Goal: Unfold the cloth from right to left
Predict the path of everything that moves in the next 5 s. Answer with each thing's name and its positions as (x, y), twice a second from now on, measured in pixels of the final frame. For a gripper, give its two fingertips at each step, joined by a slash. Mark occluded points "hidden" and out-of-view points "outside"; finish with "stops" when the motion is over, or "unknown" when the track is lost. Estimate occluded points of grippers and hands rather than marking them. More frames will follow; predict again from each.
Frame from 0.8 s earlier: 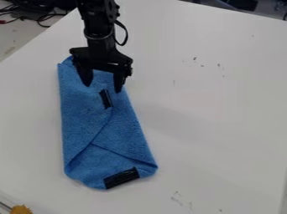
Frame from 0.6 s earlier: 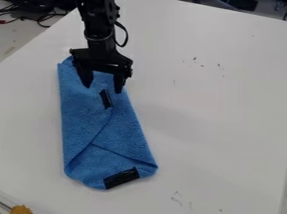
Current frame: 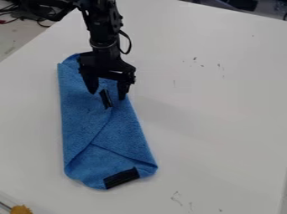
blue cloth with black tape: (100, 125) (100, 125) (100, 125) (100, 125) (100, 125) (101, 125) (101, 125) (99, 124) (96, 124) (88, 123) (80, 122)
black robot gripper: (93, 94)/(122, 100) (100, 96)/(111, 99) (104, 96)/(108, 96) (96, 89)/(114, 93) (92, 90)/(121, 96) (97, 93)/(115, 97) (101, 97)/(109, 98) (92, 93)/(96, 93) (74, 84)/(78, 84) (49, 93)/(53, 93) (24, 103)/(28, 103)

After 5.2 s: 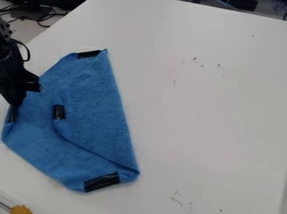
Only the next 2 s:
blue cloth with black tape: (77, 122) (71, 122) (65, 122) (62, 122) (62, 122)
black robot gripper: (13, 106)/(17, 107) outside outside outside (13, 65)/(35, 70)

